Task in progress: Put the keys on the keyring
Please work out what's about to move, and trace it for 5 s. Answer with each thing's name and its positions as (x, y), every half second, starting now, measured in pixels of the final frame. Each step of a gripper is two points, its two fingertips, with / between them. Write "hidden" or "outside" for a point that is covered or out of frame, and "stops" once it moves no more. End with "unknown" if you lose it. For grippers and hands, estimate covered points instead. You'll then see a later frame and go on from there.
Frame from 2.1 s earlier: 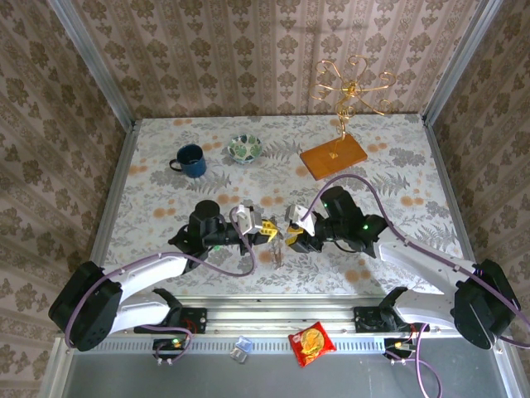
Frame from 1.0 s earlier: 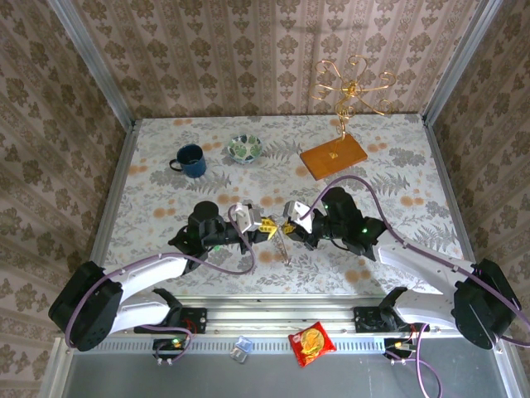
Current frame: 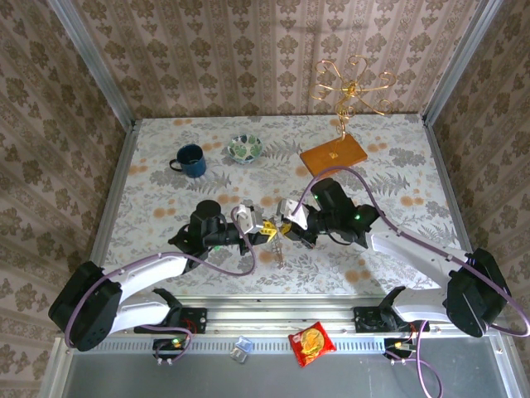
large metal keyring disc: (277, 242) (276, 243) (278, 243) (277, 245) (274, 247) (286, 243) (264, 241) (233, 229) (263, 232) (271, 233) (272, 234)
robot's left gripper: (276, 230)/(276, 230) (275, 231)/(275, 231) (275, 231)/(275, 231) (276, 234)/(276, 234) (274, 236)/(274, 236) (269, 218)/(274, 241) (209, 183)/(238, 200) (183, 189)/(215, 194) (186, 190)/(217, 194) (188, 188)/(219, 192) (204, 196)/(232, 199)
robot's right gripper: (282, 231)/(282, 230) (283, 232)/(283, 232) (281, 235)/(281, 235) (281, 236)/(281, 236) (285, 234)/(285, 233) (287, 229)/(287, 229) (262, 223)/(262, 223) (251, 217)/(251, 217) (292, 223)/(292, 223) (308, 228)/(311, 217) (300, 232)/(307, 228)

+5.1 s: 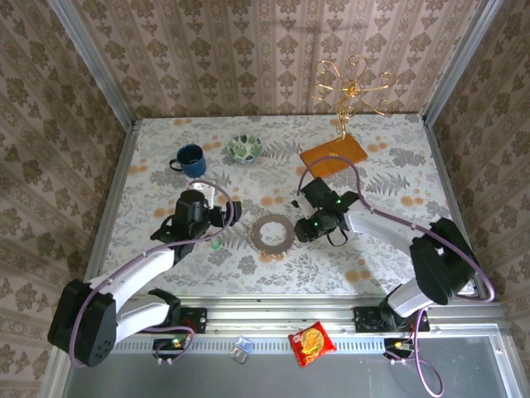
large metal keyring disc: (272, 234) (272, 234) (272, 234) (272, 234) (274, 234) (272, 228) (269, 226) (265, 224) (262, 221) (277, 228) (278, 228)
robot's left gripper: (210, 199)/(237, 202) (228, 212)/(253, 214) (228, 212)/(253, 214) (228, 212)/(253, 214) (227, 211)/(252, 213) (231, 194)/(252, 204) (246, 200)/(259, 217) (204, 184)/(228, 192) (199, 189)/(224, 194) (201, 192)/(227, 197) (204, 193)/(230, 198)
robot's right gripper: (300, 234)/(306, 231) (295, 233)/(301, 231) (295, 235)/(299, 234) (294, 238)/(297, 236) (296, 237)/(296, 236) (291, 222)/(291, 222) (285, 220)/(285, 220) (266, 206)/(266, 206) (279, 220)/(279, 220) (297, 229)/(299, 226) (293, 230)/(300, 224)

